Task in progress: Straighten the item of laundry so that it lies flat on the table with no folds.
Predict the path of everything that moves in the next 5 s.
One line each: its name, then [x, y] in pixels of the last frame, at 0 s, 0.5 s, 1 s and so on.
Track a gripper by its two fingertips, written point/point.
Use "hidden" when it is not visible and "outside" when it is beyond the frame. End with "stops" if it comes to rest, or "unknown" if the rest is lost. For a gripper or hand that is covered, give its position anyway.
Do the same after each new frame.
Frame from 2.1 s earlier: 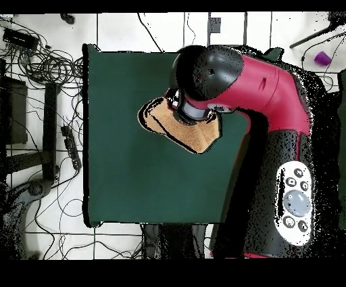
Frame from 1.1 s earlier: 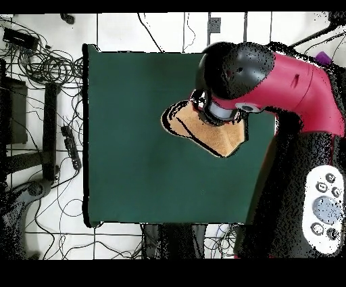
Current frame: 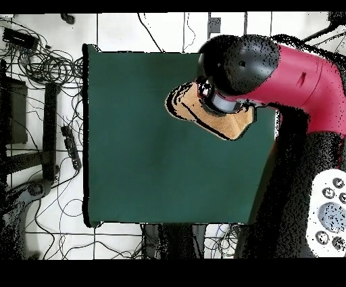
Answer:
orange towel: [212, 108] [217, 94] [216, 95] [211, 100] [201, 103] stops
gripper: [218, 100]/[219, 100] [224, 85]/[224, 85] [221, 86]/[221, 86] [215, 88]/[218, 89] [210, 85]/[224, 90] [212, 83]/[225, 88] [211, 77]/[225, 82] [207, 81]/[218, 85] [195, 86]/[205, 89] [190, 86]/[201, 90] [198, 88]/[209, 92]

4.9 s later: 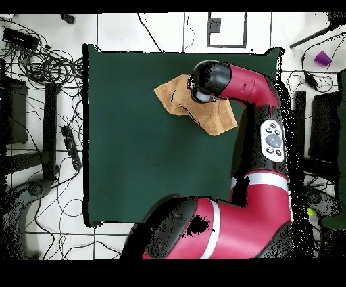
gripper: [195, 86]/[205, 90] [205, 98]/[215, 102] [210, 101]/[220, 104] [205, 103]/[215, 106] [201, 106]/[211, 108] [201, 104]/[211, 107] [203, 104]/[213, 106] [201, 104]/[211, 107] [203, 104]/[213, 106] [210, 109]/[220, 112] [222, 122]/[232, 125]

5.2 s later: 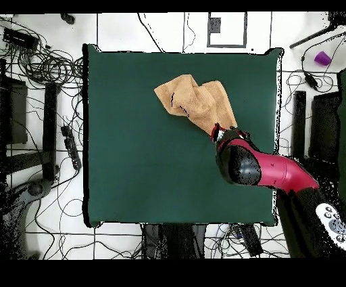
orange towel: [198, 103] [198, 103] [199, 102] [199, 100] [200, 94] [198, 82] [197, 76] [196, 78] [190, 83] [184, 93] [185, 107]
gripper: [220, 124]/[231, 127] [198, 116]/[209, 117] [188, 105]/[198, 107] [190, 99]/[200, 101] [190, 91]/[200, 94] [194, 78]/[198, 79] [196, 76]/[196, 76] [195, 82]/[195, 82] [189, 91]/[189, 91] [186, 103]/[186, 103] [188, 118]/[189, 118]

